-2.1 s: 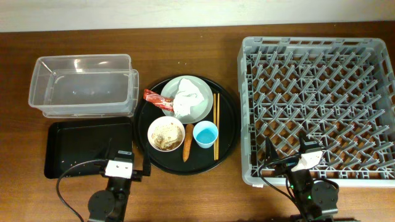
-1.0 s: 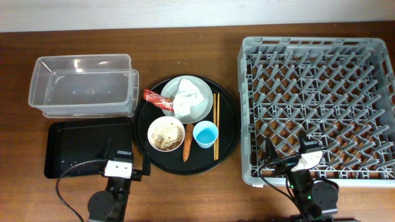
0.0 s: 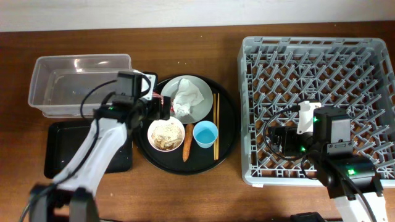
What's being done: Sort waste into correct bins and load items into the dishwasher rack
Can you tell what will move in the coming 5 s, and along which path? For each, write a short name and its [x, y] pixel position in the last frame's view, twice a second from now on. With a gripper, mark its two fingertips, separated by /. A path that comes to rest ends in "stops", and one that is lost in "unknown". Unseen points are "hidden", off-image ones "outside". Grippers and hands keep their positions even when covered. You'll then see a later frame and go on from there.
red wrapper: [159, 101] [160, 100] [165, 94] [148, 89] [104, 78] [118, 85] [118, 87] [119, 86] [120, 86] [120, 86] hidden
crumpled white napkin: [187, 97] [187, 97] [187, 97] [188, 98] [189, 101] [189, 101] hidden hidden [97, 95] stops
blue cup: [206, 134] [206, 134] [206, 134] [206, 134] [206, 134] [206, 134] [206, 134] [206, 134] [206, 134] [205, 126] [203, 106]
robot's left gripper: [143, 101]/[171, 104] [154, 100]/[173, 101] [150, 93]/[175, 94] [167, 87]/[167, 87] [100, 68]/[100, 68] [157, 73]/[184, 79] [189, 100]/[189, 100] [95, 75]/[96, 75] [153, 102]/[172, 106] [196, 134]/[196, 134] [191, 100]/[191, 100]
robot's right gripper: [270, 130]/[302, 129] [270, 130]/[302, 129] [270, 130]/[302, 129] [270, 130]/[302, 129] [270, 130]/[302, 129] [270, 130]/[302, 129] [270, 130]/[302, 129] [270, 130]/[302, 129] [270, 132]/[302, 130] [270, 132]/[302, 130] [241, 117]/[263, 108]

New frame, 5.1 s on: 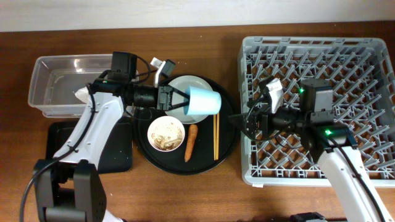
blue cup: [202, 102] [218, 109] [253, 105] [305, 111] [352, 144] stops
pale pink bowl: [166, 134] [166, 134] [166, 134] [166, 134] [166, 134] [166, 134] [140, 132] [114, 130] [98, 126] [89, 128] [107, 124]
rice and food scraps: [166, 136] [166, 136] [166, 136] [166, 136] [166, 136] [166, 136] [140, 135] [113, 133] [94, 138] [87, 153] [88, 152]
robot's left gripper: [194, 100]/[194, 100] [213, 105]/[213, 105] [212, 104]/[218, 107] [134, 105]/[154, 99] [145, 108]/[167, 106] [180, 130]/[193, 135] [181, 139]/[181, 139] [135, 129]/[135, 129] [105, 119]/[105, 119] [88, 124]/[88, 124] [88, 124]/[88, 124]
robot's right gripper: [231, 118]/[248, 105] [227, 122]/[234, 103] [229, 117]/[234, 107] [358, 123]/[373, 133] [339, 115]/[366, 136] [296, 105]/[328, 112] stops

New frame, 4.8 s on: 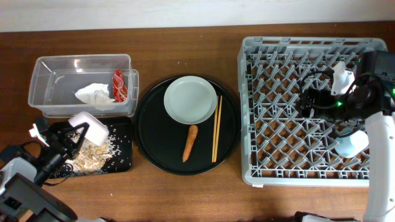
pale pink bowl: [89, 128] [125, 120] hidden [172, 139] [194, 120] [226, 86] hidden [375, 75] [355, 76] [346, 84] [346, 84]
carrot: [190, 143] [190, 143] [191, 143] [197, 145] [202, 147] stops
robot's left gripper: [88, 124]/[88, 124] [151, 117]/[151, 117] [177, 136]/[190, 141] [90, 134]/[112, 123] [90, 134]/[112, 123] [92, 133]/[113, 122] stops
robot's right gripper: [296, 107]/[327, 114] [296, 108]/[327, 115] [271, 107]/[301, 108] [180, 143]/[185, 141] [188, 138]/[189, 137] [352, 64]/[352, 64] outside [376, 80]/[376, 80] [342, 92]/[348, 93] [225, 92]/[253, 87] [209, 108]/[214, 108]

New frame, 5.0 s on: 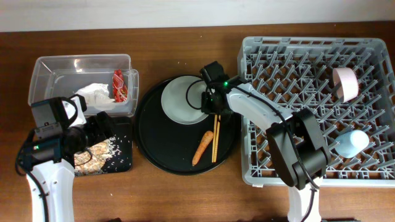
blue cup: [352, 144] [352, 144] hidden [352, 144] [352, 144] [352, 144] [352, 144] [352, 144] [352, 144] [361, 138] [363, 137]
pale pink bowl: [346, 84] [346, 84] [346, 84] [341, 87] [338, 89] [338, 90] [338, 90] [338, 90] [338, 90] [339, 88] [339, 87]
pale grey plate: [188, 100] [216, 74] [314, 86] [305, 97] [303, 102] [302, 100] [341, 70] hidden [311, 76] [309, 80] [309, 81]
robot's right gripper: [209, 108]/[214, 108] [249, 70]/[249, 70] [348, 77]/[348, 77] [347, 55]/[347, 55] [329, 98]/[353, 108] [317, 118]/[319, 122] [372, 82]/[372, 82] [316, 79]/[317, 79] [238, 125]/[246, 123] [256, 156]/[258, 156] [246, 133]/[253, 133]

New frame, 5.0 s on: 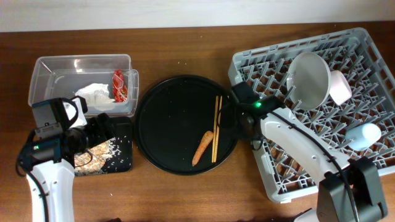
carrot: [202, 147] [202, 147] [202, 147] [202, 147] [202, 147] [193, 147] [88, 138] [86, 149] [85, 150] hidden hidden
robot's left gripper: [92, 135]/[116, 123] [92, 135]/[116, 123] [93, 135]/[116, 123] [98, 128]/[124, 118] [188, 129]/[206, 146] [194, 145]/[196, 147] [87, 135]/[90, 133] [84, 152]/[91, 146] [88, 151]/[105, 137] [96, 149]/[115, 136] [96, 149]/[115, 136]
robot's right gripper: [246, 133]/[253, 133] [254, 124]/[262, 122] [251, 111]/[252, 111] [231, 106]/[249, 103] [294, 114]/[320, 123] [293, 116]/[319, 124] [293, 116]/[319, 124] [293, 115]/[319, 124] [234, 112]/[260, 109] [210, 130]/[224, 130] [217, 129]/[231, 133]

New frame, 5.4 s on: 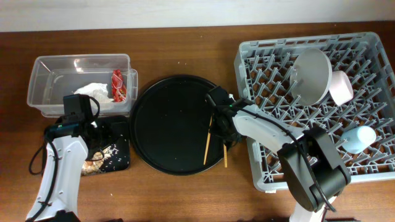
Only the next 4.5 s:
wooden chopstick: [224, 134] [253, 128] [270, 125] [263, 132] [259, 138] stops
wooden chopstick: [209, 131] [208, 131] [207, 131] [207, 131] [207, 132] [208, 134] [272, 122] [260, 137] stops
robot's left gripper: [96, 149]/[115, 136] [96, 149]/[115, 136] [96, 149]/[115, 136] [96, 149]/[115, 136] [96, 149]/[115, 136] [96, 149]/[115, 136] [96, 149]/[115, 136] [96, 149]/[115, 136] [115, 139]/[144, 133] [103, 147]/[138, 148]
robot's right gripper: [222, 133]/[226, 134] [262, 115]/[263, 115] [267, 121]/[268, 121] [260, 125]/[266, 125] [199, 125]/[212, 126] [210, 127]/[210, 127] [267, 110]/[267, 110] [257, 119]/[266, 118] [284, 114]/[315, 118] [280, 139]/[314, 136]

